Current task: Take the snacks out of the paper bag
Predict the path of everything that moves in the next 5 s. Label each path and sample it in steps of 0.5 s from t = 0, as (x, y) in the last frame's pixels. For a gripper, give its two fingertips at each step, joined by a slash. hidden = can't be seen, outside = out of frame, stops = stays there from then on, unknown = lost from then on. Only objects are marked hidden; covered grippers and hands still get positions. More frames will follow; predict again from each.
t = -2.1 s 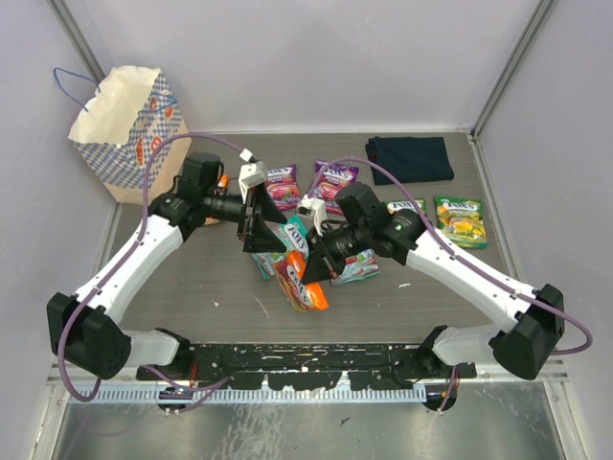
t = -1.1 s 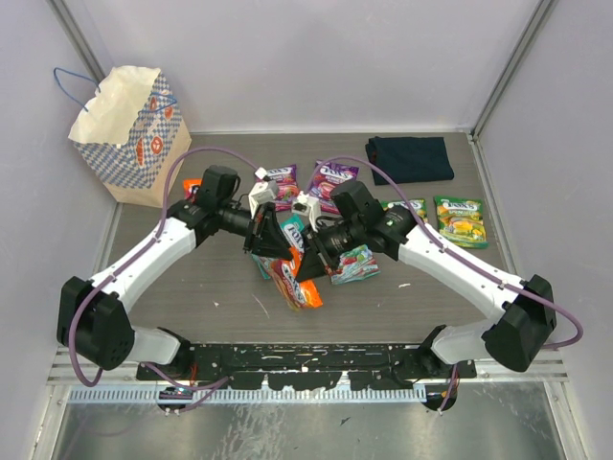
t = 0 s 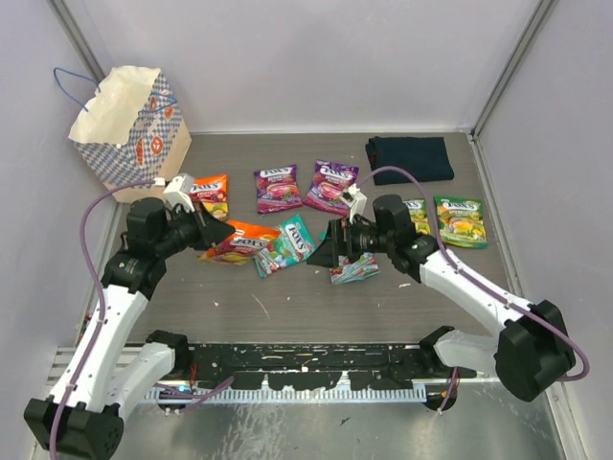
orange candy packet: (239, 242) (249, 227) (252, 209) (259, 207) (227, 249) (211, 282) (207, 279) (206, 278) (206, 276) (206, 265) (203, 249)
robot's left gripper: (233, 227)/(233, 227) (234, 211)/(235, 211) (236, 196)/(236, 196) (238, 191)/(238, 191) (212, 230)/(213, 229) (205, 253)/(206, 253) (179, 253)/(183, 249) (187, 254)/(216, 237) (192, 285)/(222, 271) (194, 275)/(225, 262) (191, 254)/(221, 242)
robot's right gripper: (307, 261)/(325, 252) (273, 269)/(282, 241) (272, 274)/(280, 241) (264, 265)/(274, 233) (297, 254)/(319, 225) (317, 263)/(341, 234) (315, 271)/(336, 242) (314, 276)/(335, 247) (313, 281)/(333, 253) stops

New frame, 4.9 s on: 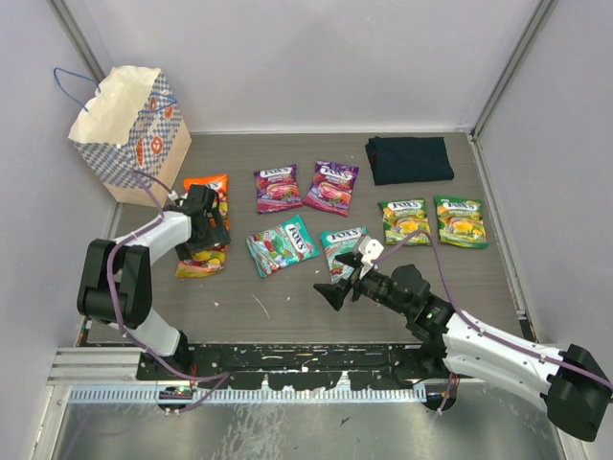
orange candy packet: (203, 248) (203, 254) (201, 261) (200, 263) (200, 263) (200, 263) (200, 263) (200, 263) (200, 263) (201, 263) (205, 265)
robot's left gripper: (191, 256)/(221, 244) (191, 264)/(221, 251) (187, 272)/(218, 259) (187, 273)/(218, 260) (191, 274)/(221, 259) stops
robot's right gripper: (314, 284)/(335, 257) (314, 284)/(335, 258) (306, 282)/(327, 258) (240, 286)/(252, 276) (220, 290)/(231, 291) (217, 278)/(228, 282) (217, 278)/(223, 280) (216, 279)/(223, 282) (217, 283)/(223, 285) (219, 285)/(220, 286) (226, 291)/(228, 291)

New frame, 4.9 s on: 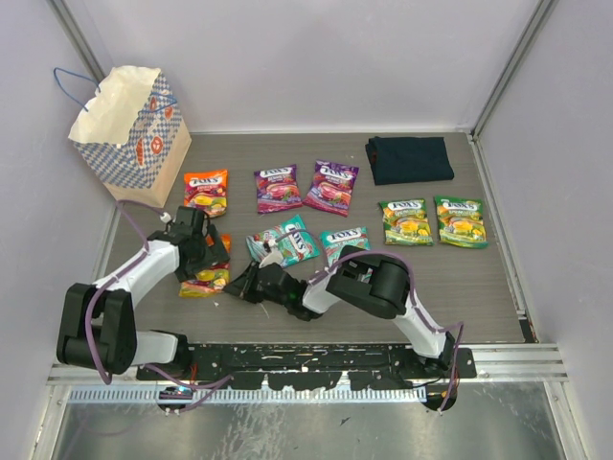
robot's right gripper: (225, 288)/(226, 289) (230, 298)/(232, 298) (218, 301)/(232, 301) (215, 292)/(224, 295) (218, 287)/(223, 289) (219, 288)/(222, 289) (222, 293)/(224, 293) (224, 307)/(226, 307) (247, 306)/(267, 297) (209, 304)/(229, 291) (204, 299)/(226, 287)

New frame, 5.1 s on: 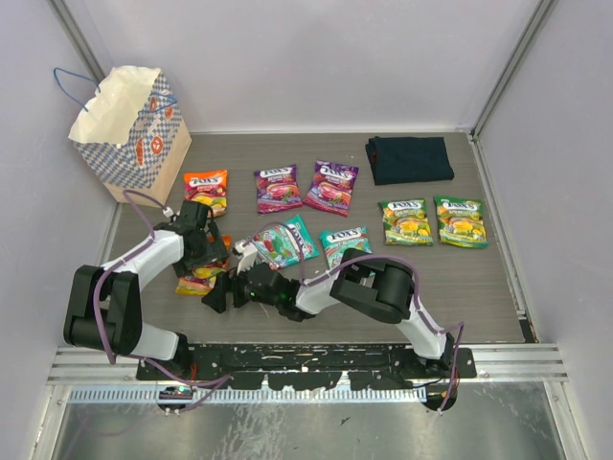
teal candy packet: (283, 245) (283, 245) (283, 245) (283, 245) (283, 245) (283, 245) (283, 245) (283, 245) (279, 248) (272, 254) (270, 252)
robot's left gripper: (191, 273)/(221, 259) (190, 273)/(221, 259) (190, 273)/(221, 259) (189, 272)/(220, 259) (188, 272)/(218, 259) (190, 238)/(224, 229) (266, 232)/(292, 252) (283, 231)/(303, 254) (277, 236)/(297, 256) (264, 246)/(291, 255) (257, 248)/(287, 245)
robot's right gripper: (203, 299)/(224, 287) (208, 302)/(221, 295) (211, 300)/(219, 297) (215, 300)/(216, 299) (209, 310)/(230, 308) (294, 257)/(317, 258) (348, 225)/(380, 227) (345, 242)/(376, 242) stops

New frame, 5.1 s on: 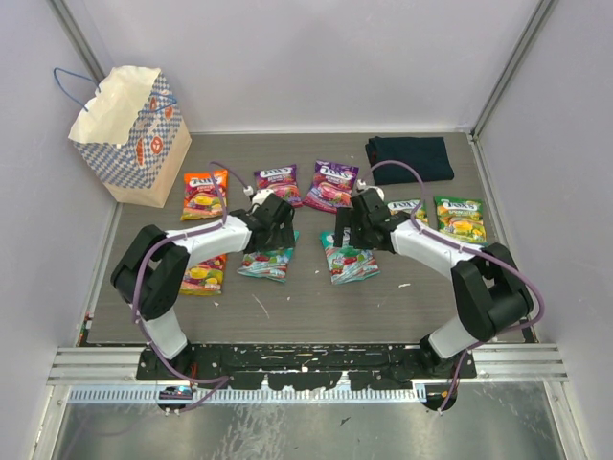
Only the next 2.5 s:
teal candy packet: (349, 255) (344, 255) (339, 255) (334, 256) stops
robot's left gripper: (256, 248)/(286, 243) (250, 251)/(282, 246) (242, 251)/(275, 254) (248, 260)/(280, 262) (253, 257)/(286, 258) (250, 246)/(283, 249)
robot's right gripper: (337, 243)/(368, 245) (328, 249)/(358, 248) (319, 249)/(350, 252) (317, 249)/(348, 252) (316, 250)/(347, 253) (312, 228)/(345, 231)

